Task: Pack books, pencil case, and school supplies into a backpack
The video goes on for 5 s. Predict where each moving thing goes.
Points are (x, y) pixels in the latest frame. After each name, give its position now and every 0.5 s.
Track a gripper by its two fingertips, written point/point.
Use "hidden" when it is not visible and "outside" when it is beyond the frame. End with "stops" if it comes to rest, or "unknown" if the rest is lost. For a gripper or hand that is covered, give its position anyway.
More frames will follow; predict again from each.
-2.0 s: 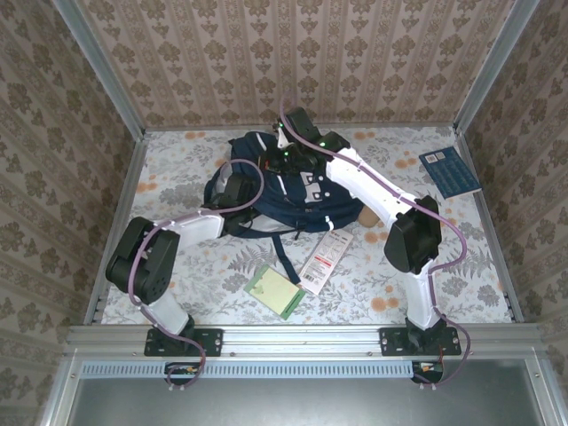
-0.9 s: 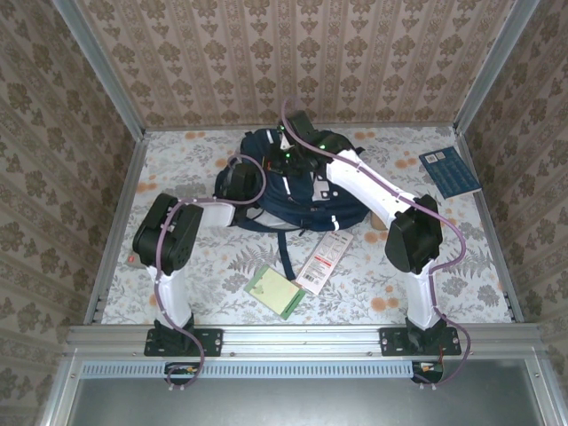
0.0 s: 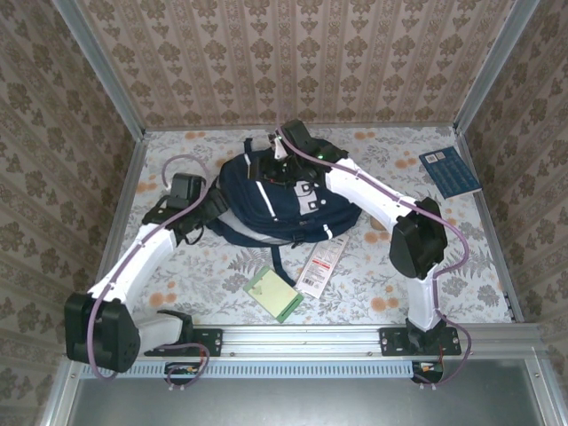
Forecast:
blue book: (450, 172) (450, 172) (450, 173) (450, 173) (440, 193) (422, 218) (412, 229) (409, 233) (402, 245) (397, 255) (397, 255)
brown oblong case: (381, 207) (381, 207) (381, 207) (381, 207) (381, 207) (375, 211) (367, 217) stops
left gripper: (219, 188)/(229, 208) (224, 179)/(233, 199) (230, 172)/(238, 193) (237, 166)/(244, 187) (237, 167)/(245, 188) (239, 172)/(246, 192) (246, 183)/(251, 203) (262, 191)/(266, 212) (279, 196)/(282, 217) (302, 204)/(304, 224) (346, 222)/(348, 240)
right gripper: (250, 162)/(251, 179) (348, 143)/(341, 160) (395, 141)/(387, 155) (429, 143)/(422, 154) (410, 168)/(420, 189) (376, 205)/(404, 238) (364, 219)/(395, 251) (377, 212)/(409, 247) (365, 227)/(398, 261) (362, 238)/(395, 270) (396, 233)/(421, 260)

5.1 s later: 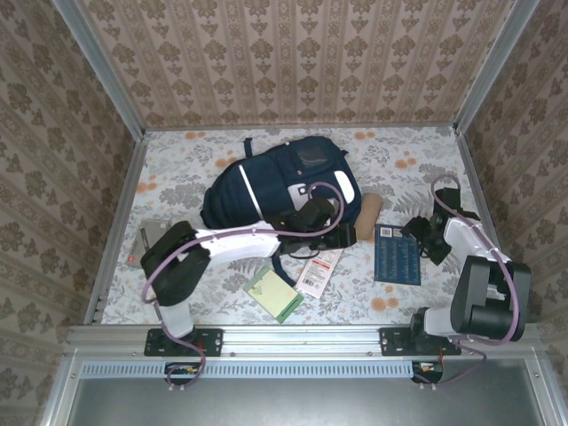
blue book: (397, 255) (396, 254) (395, 254) (394, 254) (398, 251) (394, 238) (389, 223) (383, 209) (297, 184) (213, 192) (185, 206)
left gripper: (355, 225)/(357, 243) (364, 230)/(366, 247) (373, 235)/(375, 251) (382, 240)/(384, 255) (386, 239)/(387, 250) (383, 229)/(382, 238) (377, 217)/(376, 224) (372, 205)/(369, 210) (290, 186)/(287, 192) (211, 197)/(208, 203) (188, 212)/(184, 218)
right gripper: (403, 232)/(426, 258) (402, 234)/(424, 260) (402, 236)/(422, 261) (401, 239)/(421, 263) (400, 238)/(419, 262) (401, 226)/(412, 248) (401, 212)/(404, 230) (402, 197)/(396, 212) (347, 190)/(344, 209) (278, 193)/(280, 213) (232, 204)/(239, 221)

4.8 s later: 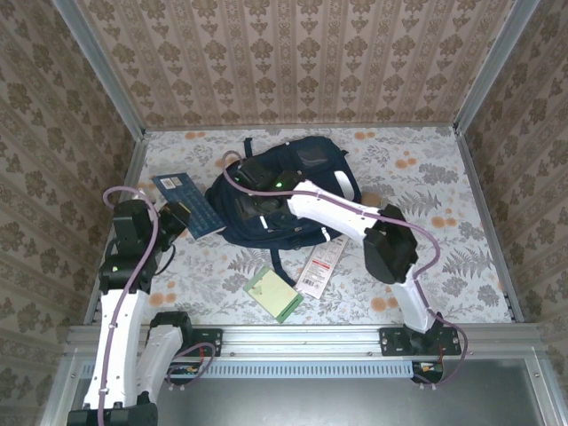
navy backpack: (284, 194) (284, 194) (284, 194) (284, 194) (283, 194) (283, 192) (285, 190) (288, 188) (284, 198) (277, 212) (282, 206)
blue book: (188, 206) (180, 206) (183, 208) (200, 203) (224, 194) hidden hidden hidden hidden hidden hidden
flat white stationery package: (322, 264) (322, 264) (322, 264) (322, 264) (322, 264) (322, 264) (322, 264) (322, 264) (321, 271) (319, 281) (319, 281)
left gripper: (190, 211)/(186, 217) (184, 213)/(182, 219) (186, 214)/(184, 221) (202, 209)/(199, 215) (224, 199)/(222, 205) (247, 199)/(245, 205) (252, 195)/(253, 203) (250, 185)/(254, 196) (238, 197)/(245, 211) (226, 227)/(232, 240) (235, 229)/(238, 238)
right gripper: (236, 201)/(243, 219) (226, 207)/(235, 224) (231, 212)/(237, 220) (242, 200)/(245, 205) (256, 179)/(258, 185) (259, 170)/(260, 176) (261, 164)/(263, 171) (266, 158)/(267, 164) (274, 162)/(275, 174) (278, 196)/(281, 214) (273, 235)/(277, 247)

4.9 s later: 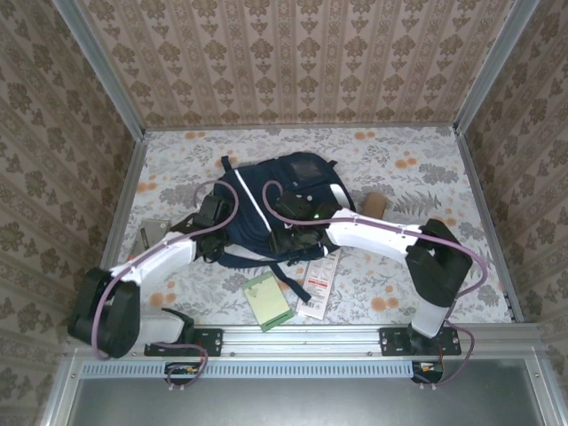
navy backpack: (280, 210) (292, 179) (294, 173) stops
green and yellow notepad: (268, 301) (268, 301) (268, 301) (268, 301) (265, 302) (264, 272) (267, 261) (270, 254) (265, 252) (266, 254) (269, 258)
left gripper: (233, 233)/(236, 241) (249, 207)/(252, 214) (241, 206)/(243, 221) (230, 211)/(235, 230) (216, 210)/(224, 229) (215, 217)/(223, 235) (233, 221)/(239, 238) (254, 225)/(258, 240) (261, 223)/(264, 239) (265, 220)/(268, 236) (265, 235)/(267, 250)
right gripper: (271, 239)/(275, 252) (291, 207)/(292, 214) (296, 196)/(298, 210) (282, 232)/(287, 249) (260, 284)/(268, 297) (256, 259)/(263, 272) (270, 252)/(272, 266) (287, 249)/(283, 264) (281, 252)/(276, 266) (283, 258)/(278, 270) (287, 251)/(283, 264)

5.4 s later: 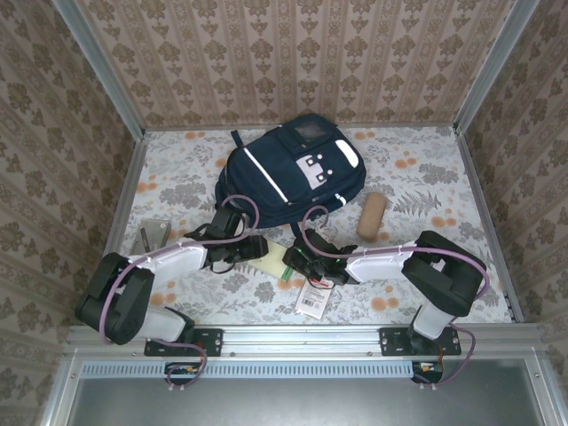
green and yellow notepad: (270, 258) (272, 245) (274, 232) (276, 219) (278, 206) (280, 195) (278, 191) (242, 188) (214, 198) (205, 212) (204, 213)
left gripper: (265, 239)/(267, 254) (261, 229)/(263, 245) (256, 219)/(259, 236) (258, 204)/(253, 226) (261, 187)/(246, 215) (264, 181)/(244, 209) (263, 185)/(250, 200) (230, 186)/(224, 193) (203, 199)/(198, 205) (195, 211)/(192, 217) (194, 212)/(191, 218)
right gripper: (288, 251)/(284, 264) (290, 241)/(287, 252) (292, 231)/(290, 240) (294, 218)/(294, 226) (297, 204)/(299, 211) (298, 192)/(302, 198) (296, 186)/(304, 199) (288, 179)/(293, 197) (266, 179)/(269, 196) (245, 185)/(254, 201) (246, 193)/(257, 208)

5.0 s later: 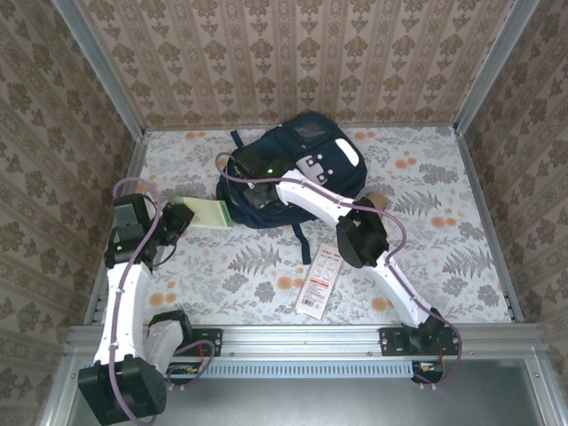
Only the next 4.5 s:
navy backpack: (293, 172) (292, 173) (289, 176) (286, 180) (283, 180) (285, 178) (286, 177) (286, 176) (288, 175) (290, 173)
left gripper: (194, 212)/(191, 218) (195, 211)/(192, 217) (218, 198)/(216, 204) (240, 185)/(239, 191) (266, 166)/(268, 172) (259, 162)/(263, 176) (254, 173)/(260, 189) (272, 211)/(275, 229) (292, 235)/(292, 254) (312, 260)/(309, 278)
right gripper: (246, 193)/(257, 208) (254, 192)/(258, 198) (260, 179)/(263, 185) (265, 166)/(268, 173) (270, 156)/(272, 162) (273, 152)/(275, 158) (275, 151)/(277, 157) (276, 149)/(278, 155) (279, 149)/(281, 155) (281, 149)/(283, 155)

